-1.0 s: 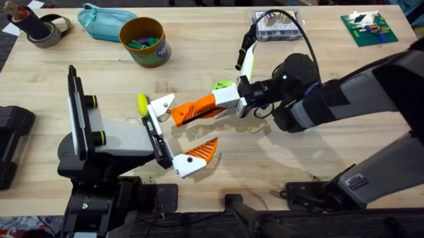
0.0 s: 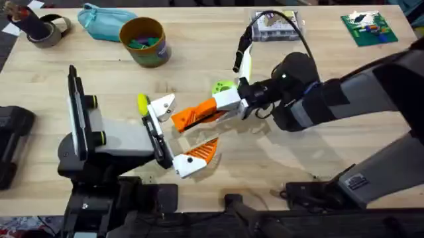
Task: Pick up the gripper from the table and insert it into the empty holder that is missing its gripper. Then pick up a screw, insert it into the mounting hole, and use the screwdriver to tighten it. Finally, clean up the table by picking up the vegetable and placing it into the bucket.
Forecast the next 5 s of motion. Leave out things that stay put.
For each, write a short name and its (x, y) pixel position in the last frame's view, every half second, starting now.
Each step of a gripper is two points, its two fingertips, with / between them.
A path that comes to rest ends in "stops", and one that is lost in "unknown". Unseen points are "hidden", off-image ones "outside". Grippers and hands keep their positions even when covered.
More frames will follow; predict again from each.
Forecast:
orange gripper finger: (190, 117) (187, 113) (187, 113) (187, 112) (186, 112) (186, 111) (185, 108) (179, 108) stops
left gripper: (174, 95)/(218, 138) (174, 95)/(218, 138) (174, 95)/(218, 138) (174, 95)/(218, 138) (174, 95)/(218, 138) (174, 95)/(218, 137) (180, 97)/(218, 137) (198, 104)/(218, 137) stops
right gripper: (194, 114)/(198, 122) (191, 108)/(195, 117) (191, 108)/(195, 117) (191, 107)/(195, 116) (190, 106)/(194, 116) (190, 105)/(194, 114) (187, 103)/(191, 113) (180, 103)/(184, 114) (178, 101)/(182, 112) stops

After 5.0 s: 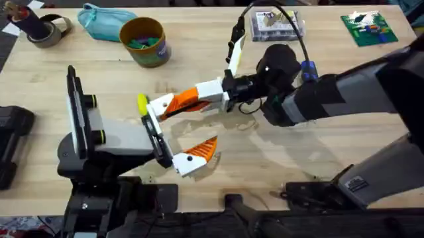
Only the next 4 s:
right gripper: (176, 100)/(181, 111) (176, 100)/(180, 111) (176, 100)/(180, 111) (174, 99)/(180, 113) (172, 96)/(181, 114) (178, 82)/(188, 99) (194, 51)/(205, 66) (225, 54)/(233, 64) (246, 61)/(252, 67)

